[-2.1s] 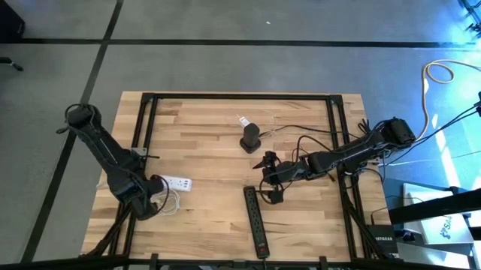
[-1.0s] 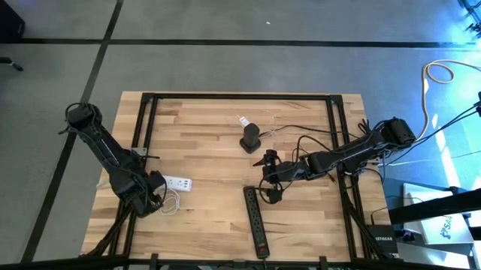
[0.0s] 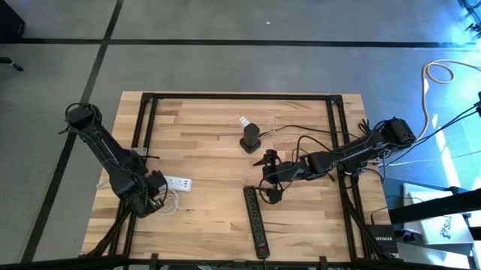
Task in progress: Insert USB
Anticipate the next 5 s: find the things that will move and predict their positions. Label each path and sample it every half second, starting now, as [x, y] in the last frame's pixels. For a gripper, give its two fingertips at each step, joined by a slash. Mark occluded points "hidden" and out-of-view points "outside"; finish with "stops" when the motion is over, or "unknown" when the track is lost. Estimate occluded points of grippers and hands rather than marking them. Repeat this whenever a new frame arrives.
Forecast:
white coiled USB cable: [165, 201] [193, 198] [210, 198] [215, 198] [217, 197] [218, 195] [219, 194] stops
robot's left gripper: [158, 189]/[158, 189] [175, 193]/[175, 193] [207, 192]/[207, 192] [214, 185]/[214, 185] [215, 186]/[215, 186] [216, 183]/[216, 183] [218, 181]/[218, 181] stops
robot's right gripper: [254, 187]/[253, 167] [248, 193]/[244, 171] [222, 193]/[218, 172] [215, 189]/[215, 171] [213, 185]/[214, 170] [214, 185]/[215, 170] [214, 181]/[215, 171] [214, 178]/[215, 172] [214, 179]/[214, 173] stops

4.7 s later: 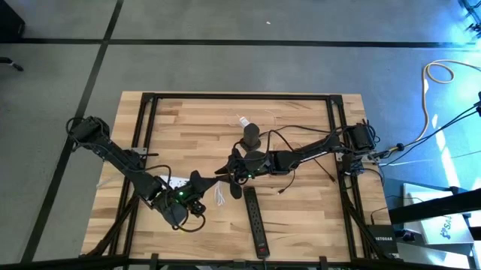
robot's left gripper: [218, 179]/[218, 179] [219, 177]/[219, 177] [219, 177]/[219, 177] [218, 175]/[218, 175] [219, 175]/[219, 175] [219, 175]/[219, 175] [219, 176]/[219, 176] [220, 176]/[220, 181] [200, 170]/[199, 188] [175, 180]/[176, 196] [177, 175]/[177, 191]

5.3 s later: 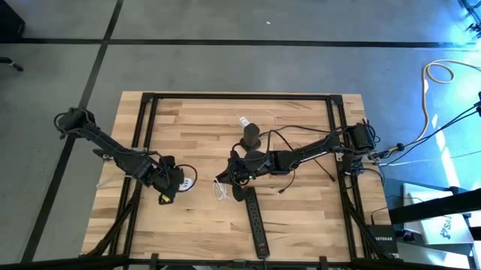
white coiled USB cable: [221, 190] [221, 190] [221, 190] [220, 191] [226, 201] [245, 218] [253, 224] [240, 218] [235, 215] stops
white power strip: [173, 182] [173, 180] [173, 177] [178, 171] [181, 171] [185, 181] [185, 191] [175, 187] [171, 185] stops
robot's left gripper: [177, 174]/[177, 190] [176, 174]/[176, 187] [177, 170]/[177, 180] [184, 166]/[184, 175] [187, 164]/[187, 173] [190, 174]/[189, 183] [194, 179]/[193, 190] [194, 177]/[192, 194] [215, 180]/[212, 200] [225, 188]/[219, 209] [229, 193]/[225, 209]
robot's right gripper: [214, 180]/[214, 180] [214, 180]/[214, 180] [214, 181]/[214, 181] [212, 182]/[212, 182] [213, 187]/[213, 187] [249, 223]/[248, 223] [233, 219]/[233, 219] [226, 213]/[226, 213] [225, 211]/[225, 211] [224, 207]/[224, 207] [223, 205]/[223, 205]

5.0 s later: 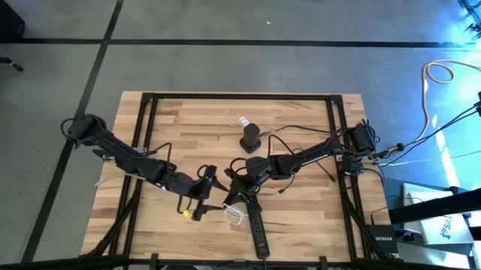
white coiled USB cable: [234, 214] [234, 214] [228, 211] [224, 202] [223, 187] [225, 173] [226, 169] stops
robot's left gripper: [229, 193]/[225, 209] [227, 202]/[225, 206] [226, 205]/[226, 205] [228, 186]/[228, 186] [223, 171]/[223, 171] [220, 158]/[220, 158] [223, 155]/[223, 155] stops
robot's right gripper: [223, 205]/[223, 205] [223, 205]/[223, 205] [221, 200]/[219, 194] [229, 166]/[231, 153] [245, 146]/[250, 138] [233, 165]/[238, 156] [222, 170]/[226, 161] [219, 163]/[224, 155] [220, 159]/[223, 154] [220, 158]/[221, 156] [219, 159]/[219, 158]

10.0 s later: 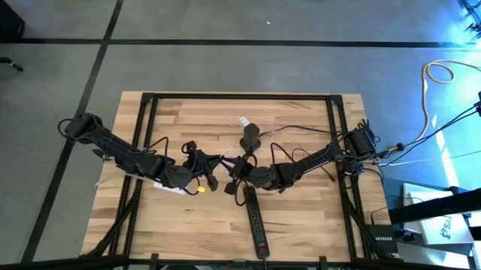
robot's left gripper: [224, 157]/[224, 157] [224, 156]/[224, 156] [224, 157]/[224, 157] [224, 157]/[224, 157] [224, 156]/[224, 156] [222, 153]/[222, 153] [223, 154]/[223, 154] [223, 154]/[223, 154] [222, 154]/[222, 154] [222, 155]/[225, 161] [208, 157]/[211, 169]

